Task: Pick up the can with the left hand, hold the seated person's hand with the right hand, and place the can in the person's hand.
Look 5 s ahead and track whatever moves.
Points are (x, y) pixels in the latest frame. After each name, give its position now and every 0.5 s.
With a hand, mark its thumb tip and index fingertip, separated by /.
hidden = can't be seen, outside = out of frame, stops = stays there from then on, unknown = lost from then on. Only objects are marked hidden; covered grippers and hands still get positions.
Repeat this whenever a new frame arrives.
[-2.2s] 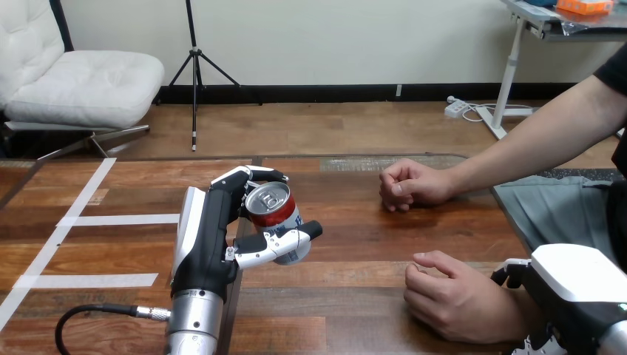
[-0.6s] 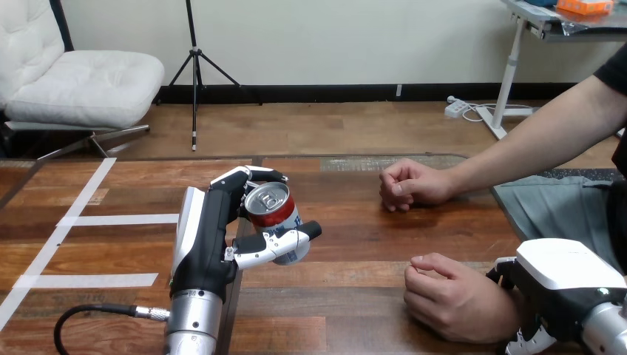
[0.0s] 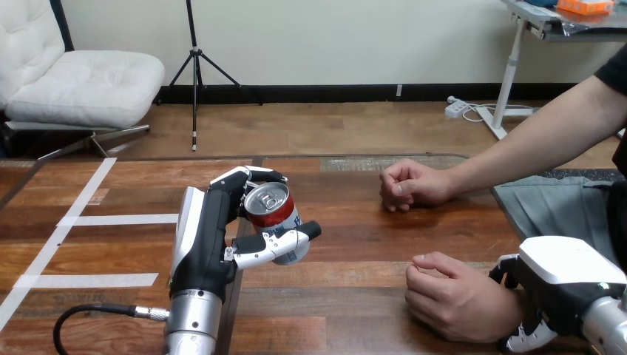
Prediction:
right robot hand: (500, 345)/(492, 277) (500, 342)/(494, 274) (501, 338)/(496, 271) (504, 339)/(499, 271) (508, 340)/(503, 271) (513, 341)/(507, 271) (523, 344)/(512, 267) (526, 344)/(515, 264) (526, 344)/(514, 264) (526, 343)/(515, 268) (526, 343)/(517, 272)

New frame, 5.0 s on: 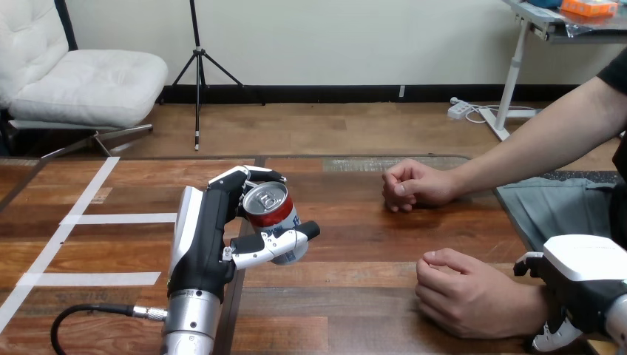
right robot hand: (526, 343)/(517, 272) (528, 340)/(521, 274) (530, 339)/(525, 274) (530, 337)/(526, 274) (529, 335)/(527, 273) (528, 332)/(530, 272) (527, 329)/(532, 272) (526, 329)/(530, 272) stops

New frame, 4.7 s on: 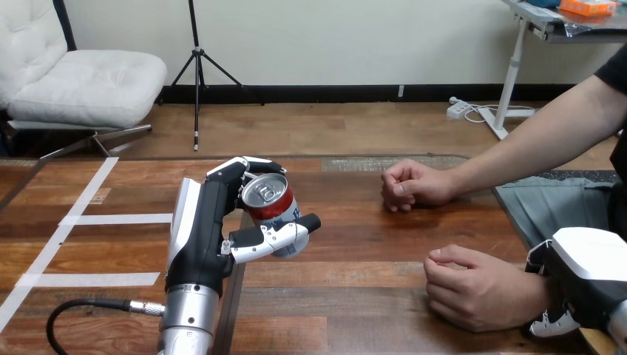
red and white drink can: (274, 215) (276, 215) (284, 215) (304, 208) (334, 195) (360, 189) (377, 197) (394, 204) (398, 208) stops
left robot hand: (316, 221)/(284, 170) (319, 221)/(286, 170) (326, 222)/(294, 171) (346, 217)/(313, 163) (378, 206)/(343, 149) (405, 202)/(371, 143) (421, 212)/(391, 152) (437, 223)/(410, 162) (440, 227)/(415, 167) (439, 230)/(416, 170) (439, 232)/(416, 174)
right robot hand: (525, 330)/(530, 273) (520, 329)/(524, 269) (512, 325)/(516, 263) (504, 319)/(509, 255) (498, 314)/(503, 249) (494, 310)/(498, 243) (491, 306)/(494, 238) (488, 301)/(491, 233) stops
person's left hand: (430, 254)/(427, 264) (424, 254)/(417, 262) (416, 248)/(402, 257) (407, 240)/(385, 254) (399, 234)/(371, 259) (395, 229)/(364, 261) (396, 221)/(363, 254) (397, 214)/(362, 248) (398, 213)/(364, 246) (399, 212)/(368, 245) (400, 212)/(371, 244)

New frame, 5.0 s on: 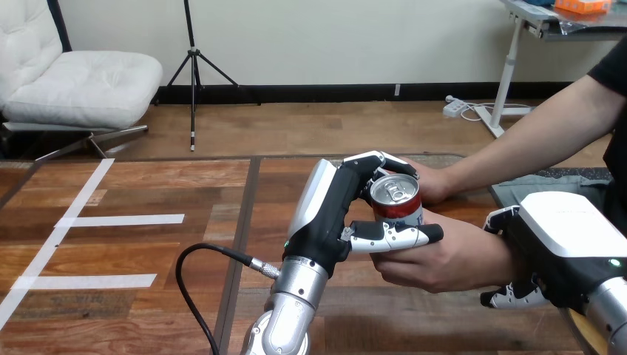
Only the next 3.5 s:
red and white drink can: (398, 213) (399, 214) (401, 215) (402, 217) (402, 220) stops
left robot hand: (439, 232)/(416, 174) (441, 234)/(418, 174) (442, 235)/(420, 175) (445, 237)/(421, 170) (449, 239)/(421, 162) (453, 235)/(414, 155) (457, 231)/(408, 149) (460, 228)/(401, 142)

